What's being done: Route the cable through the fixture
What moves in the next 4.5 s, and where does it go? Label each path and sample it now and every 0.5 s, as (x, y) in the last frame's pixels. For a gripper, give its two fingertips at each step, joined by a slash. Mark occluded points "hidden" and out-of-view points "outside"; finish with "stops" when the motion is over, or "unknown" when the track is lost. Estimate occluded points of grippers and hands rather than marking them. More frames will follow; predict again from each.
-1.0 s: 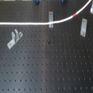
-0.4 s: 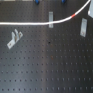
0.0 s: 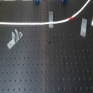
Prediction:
white cable with red band: (49, 23) (49, 23) (50, 21) (50, 20) (50, 22) (52, 20) (52, 21) (51, 21) (51, 20) (51, 19)
robot gripper: outside outside (85, 14)/(86, 12) (83, 13)/(84, 11) (80, 11)/(81, 9) (74, 12)/(75, 10) (68, 13)/(68, 11) (67, 13)/(68, 11) (71, 13)/(72, 11) (74, 13)/(75, 11)

